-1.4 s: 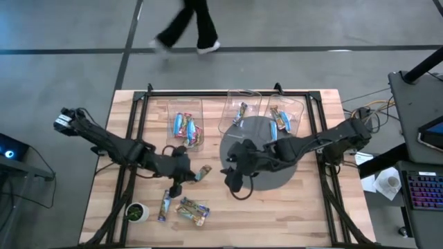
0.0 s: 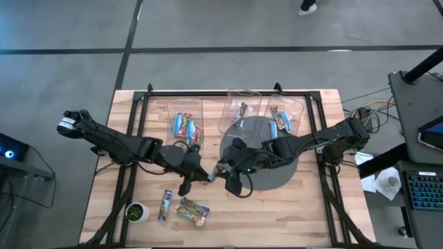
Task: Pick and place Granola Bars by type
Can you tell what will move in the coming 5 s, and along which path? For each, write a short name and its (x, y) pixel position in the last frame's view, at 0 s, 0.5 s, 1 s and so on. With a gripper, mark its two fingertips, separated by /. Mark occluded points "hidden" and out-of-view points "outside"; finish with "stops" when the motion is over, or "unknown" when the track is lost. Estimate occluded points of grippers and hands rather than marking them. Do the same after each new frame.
gold and blue granola bar: (212, 175) hidden hidden hidden hidden (282, 127) stops
robot's left gripper: (209, 177)/(209, 177) (211, 176)/(211, 177) (202, 164)/(203, 169) (195, 166)/(196, 172) (195, 166)/(197, 171) (195, 166)/(197, 171) (195, 166)/(197, 170) (193, 173)/(194, 179) (174, 204)/(173, 210) (176, 212)/(175, 218) (183, 211)/(181, 217)
robot's right gripper: (217, 174)/(219, 164) (217, 171)/(218, 166) (225, 157)/(226, 155) (275, 127)/(277, 126) (284, 122)/(287, 122) (282, 124)/(285, 123) (283, 115)/(292, 113) (253, 127)/(261, 118) (236, 189)/(240, 176) (231, 195)/(237, 184) (233, 198)/(240, 189)

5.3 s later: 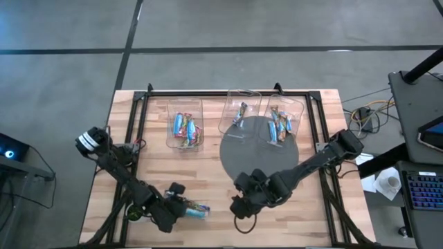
gold and blue granola bar: (193, 212) (193, 206) (196, 173) (201, 157) (204, 149) (206, 152) stops
robot's left gripper: (185, 210)/(183, 216) (180, 210)/(180, 211) (191, 175)/(192, 176) (195, 155)/(196, 156) (200, 151)/(201, 152) (201, 153)/(202, 154) stops
robot's right gripper: (234, 197)/(240, 188) (231, 189)/(236, 180) (218, 169)/(219, 161) (215, 157)/(216, 145) (211, 155)/(213, 143) (209, 153)/(210, 145) (214, 152)/(215, 147) (221, 155)/(222, 144) (219, 155)/(220, 143) (215, 157)/(217, 146) (216, 155)/(216, 149)

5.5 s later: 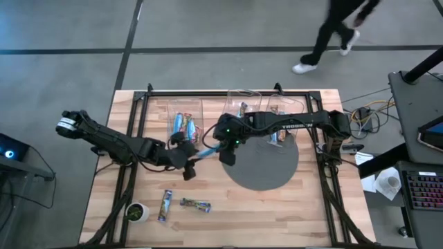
gold and blue granola bar: (209, 151) hidden (278, 129) (279, 129) (281, 130) stops
robot's left gripper: (199, 151)/(201, 157) (192, 153)/(195, 158) (191, 150)/(194, 155) (191, 150)/(194, 155) (191, 149)/(194, 154) (191, 152)/(194, 157) (191, 156)/(194, 160) (186, 171)/(189, 175) (172, 182)/(175, 185) (167, 181)/(171, 184) (168, 179)/(172, 182)
robot's right gripper: (217, 151)/(217, 149) (244, 124)/(245, 122) (280, 119)/(282, 118) (284, 111)/(285, 111) (276, 132)/(282, 128) (272, 128)/(280, 123) (261, 127)/(268, 123) (251, 152)/(255, 147) (254, 160)/(258, 154) (249, 152)/(254, 146) (244, 147)/(249, 141)

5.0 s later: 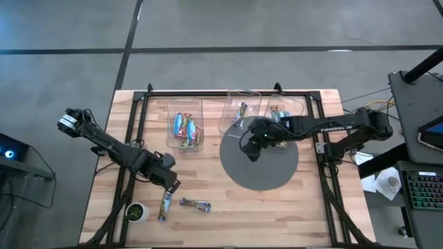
robot's left gripper: (168, 179)/(172, 182) (165, 183)/(169, 186) (160, 187)/(165, 189) (159, 190)/(163, 193) (165, 199)/(170, 202) (163, 204)/(168, 207) (166, 195)/(171, 197) (164, 197)/(170, 200) (162, 198)/(170, 202) (162, 203)/(170, 207) (166, 204)/(168, 205)

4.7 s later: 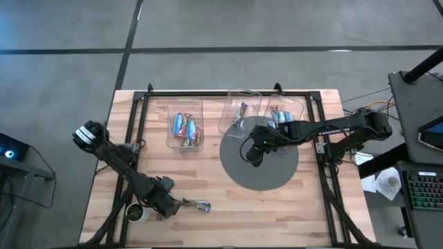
purple and blue granola bar: (163, 205) (171, 195) (197, 159) (219, 132) (233, 119) (243, 117) (247, 119) stops
robot's left gripper: (162, 203)/(169, 207) (171, 200)/(172, 201) (196, 158)/(197, 158) (228, 120)/(229, 120) (236, 107)/(238, 108) (229, 112)/(234, 115) (207, 139)/(208, 146) (183, 192)/(181, 200) (187, 198)/(186, 206) (190, 199)/(189, 207) (191, 200)/(191, 204)
robot's right gripper: (248, 154)/(253, 147) (242, 146)/(246, 140) (245, 136)/(250, 130) (242, 137)/(245, 131) (243, 143)/(246, 136) (248, 143)/(251, 136) (249, 143)/(252, 137) (250, 145)/(254, 138) (250, 145)/(254, 139) stops

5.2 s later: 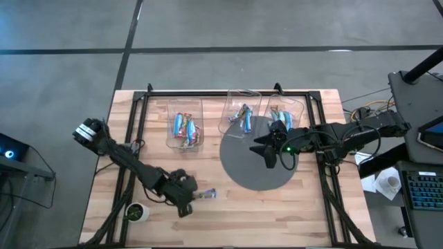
purple and blue granola bar: (201, 195) (219, 131) (230, 118) (237, 115) (237, 125) stops
robot's left gripper: (194, 197)/(195, 199) (215, 141)/(217, 141) (228, 116)/(229, 116) (232, 114)/(235, 114) (227, 113)/(231, 114) (219, 125)/(222, 128) (211, 145)/(210, 148) (191, 142)/(188, 145) (181, 141)/(178, 145) stops
robot's right gripper: (250, 148)/(254, 142) (252, 148)/(255, 140) (252, 145)/(256, 138) (252, 141)/(257, 134) (253, 140)/(257, 133) (257, 151)/(260, 144) (270, 154)/(269, 148) (281, 149)/(279, 142) (287, 148)/(283, 142) (286, 151)/(283, 145) (285, 152)/(282, 146)

